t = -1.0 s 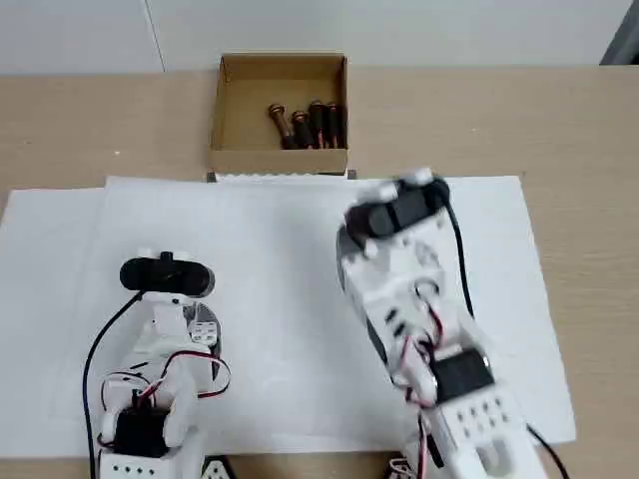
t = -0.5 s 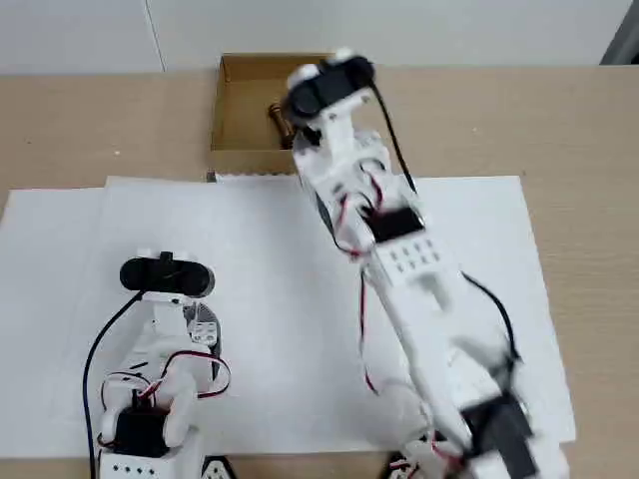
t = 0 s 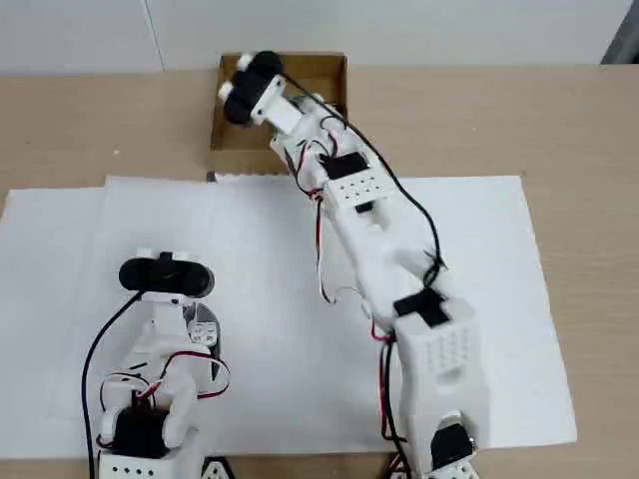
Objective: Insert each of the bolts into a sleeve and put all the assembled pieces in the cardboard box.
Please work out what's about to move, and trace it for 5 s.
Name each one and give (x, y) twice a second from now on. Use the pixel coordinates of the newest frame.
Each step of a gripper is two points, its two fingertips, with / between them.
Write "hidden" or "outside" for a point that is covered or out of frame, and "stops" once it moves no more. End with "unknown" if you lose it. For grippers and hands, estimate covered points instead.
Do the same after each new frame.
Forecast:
right gripper: (273, 129)/(284, 116) (269, 133)/(289, 100) (266, 134)/(293, 85) (268, 116)/(296, 74) (302, 80)/(324, 56) (399, 90)/(417, 81) (475, 154)/(491, 149) (451, 245)/(465, 241) (427, 301)/(438, 298) (418, 310)/(429, 307) (417, 310)/(428, 307)

